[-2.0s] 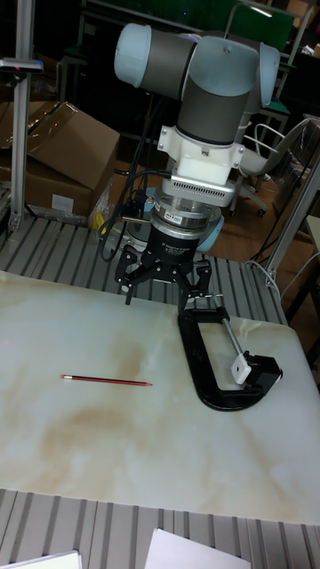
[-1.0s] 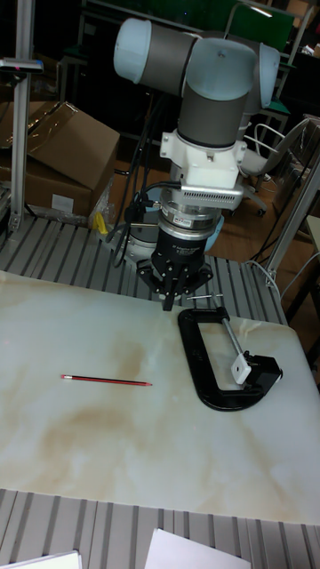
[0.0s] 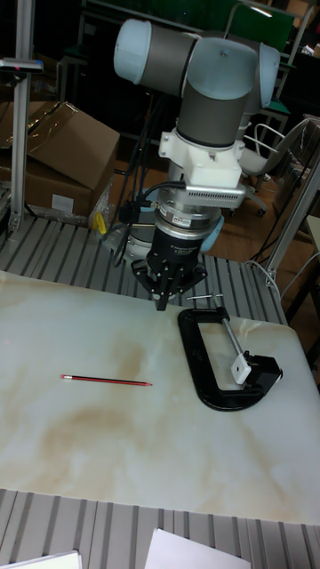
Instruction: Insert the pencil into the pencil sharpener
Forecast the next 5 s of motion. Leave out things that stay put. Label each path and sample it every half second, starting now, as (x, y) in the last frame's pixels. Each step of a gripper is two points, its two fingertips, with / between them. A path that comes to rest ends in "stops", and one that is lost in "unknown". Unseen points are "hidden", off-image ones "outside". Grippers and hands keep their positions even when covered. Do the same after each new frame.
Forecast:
black two-finger gripper: (158, 309)/(162, 309) (158, 320)/(164, 317) (144, 338)/(159, 325) (134, 357)/(145, 337) (122, 369)/(130, 347) (108, 381)/(113, 359) (105, 382)/(110, 361) (105, 380)/(110, 359) (105, 378)/(110, 359) (103, 380)/(108, 361) (101, 384)/(105, 364)

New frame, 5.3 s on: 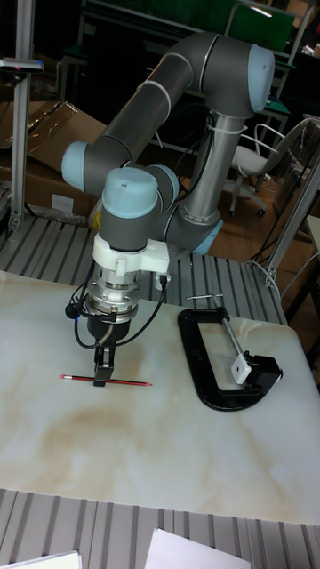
red and black pencil: (106, 380) (106, 379) (106, 378) (106, 377) (114, 358) (142, 350) (157, 351) (167, 352) (177, 355) (188, 358) (195, 361)
black two-finger gripper: (99, 385)/(103, 366) (100, 384)/(104, 370) (102, 383)/(104, 373) (103, 382)/(104, 377) (111, 362)/(111, 357) (138, 353)/(139, 349) (153, 354)/(154, 349) (164, 355)/(165, 351) (174, 358)/(176, 353) (186, 362)/(187, 357) (193, 364)/(194, 360)

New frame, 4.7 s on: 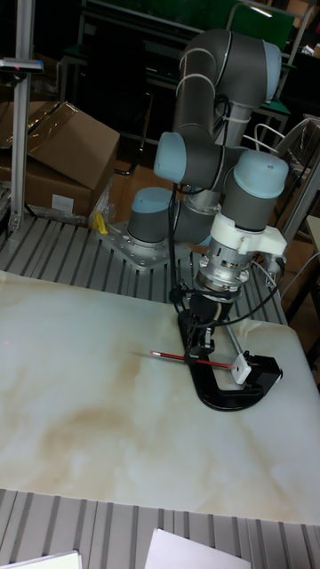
red and black pencil: (193, 360) (197, 362) (202, 364) (206, 366) (208, 365) (209, 364) (211, 364) (214, 364) stops
black two-finger gripper: (190, 363)/(191, 359) (195, 365)/(196, 361) (199, 368)/(201, 363) (205, 368)/(206, 364) (206, 368)/(207, 364) (207, 367)/(208, 363) (209, 367)/(210, 363) (212, 368)/(213, 363) stops

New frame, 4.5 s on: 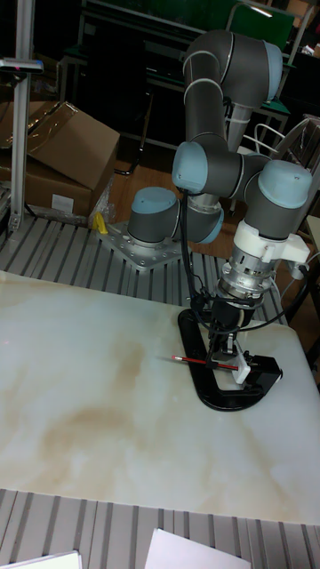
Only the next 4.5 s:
red and black pencil: (213, 365) (215, 364) (216, 364) (219, 365) (221, 368) stops
black two-finger gripper: (210, 368)/(212, 363) (212, 368)/(214, 363) (214, 368)/(215, 363) (216, 370)/(217, 362) (219, 375)/(217, 361) (207, 367)/(208, 351) (196, 358)/(199, 342) (181, 349)/(188, 334) (165, 340)/(176, 328) (157, 339)/(171, 326)

